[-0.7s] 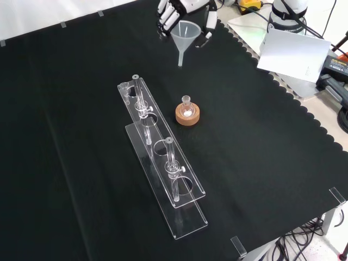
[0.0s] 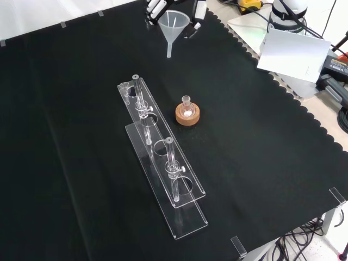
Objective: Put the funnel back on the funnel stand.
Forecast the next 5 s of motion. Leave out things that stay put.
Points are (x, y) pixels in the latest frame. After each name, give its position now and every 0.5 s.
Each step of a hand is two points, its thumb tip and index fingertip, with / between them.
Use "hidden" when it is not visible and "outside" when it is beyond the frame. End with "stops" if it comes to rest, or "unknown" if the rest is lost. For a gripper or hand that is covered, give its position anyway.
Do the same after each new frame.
translucent plastic funnel: (173, 28) (167, 35) (161, 42) (155, 49) (137, 37) (129, 37) (128, 46) (128, 55) (130, 60) (132, 64) (134, 69)
white five-fingered robot hand: (186, 38)/(152, 28) (181, 44)/(145, 36) (176, 50)/(139, 43) (171, 57)/(133, 51) (155, 48)/(114, 36) (149, 49)/(107, 37) (148, 57)/(107, 48) (147, 66)/(107, 58) (150, 69)/(109, 64) (152, 73)/(112, 69) (154, 77)/(113, 75)

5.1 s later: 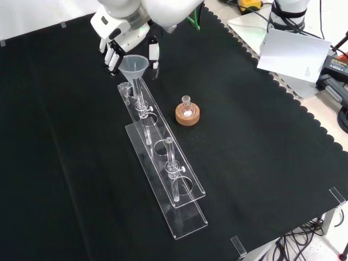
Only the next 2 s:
translucent plastic funnel: (134, 70) (130, 77) (132, 84) stops
white five-fingered robot hand: (154, 78)/(113, 77) (146, 83)/(107, 86) (152, 78)/(104, 78) (164, 57)/(116, 52) (173, 39)/(126, 31)

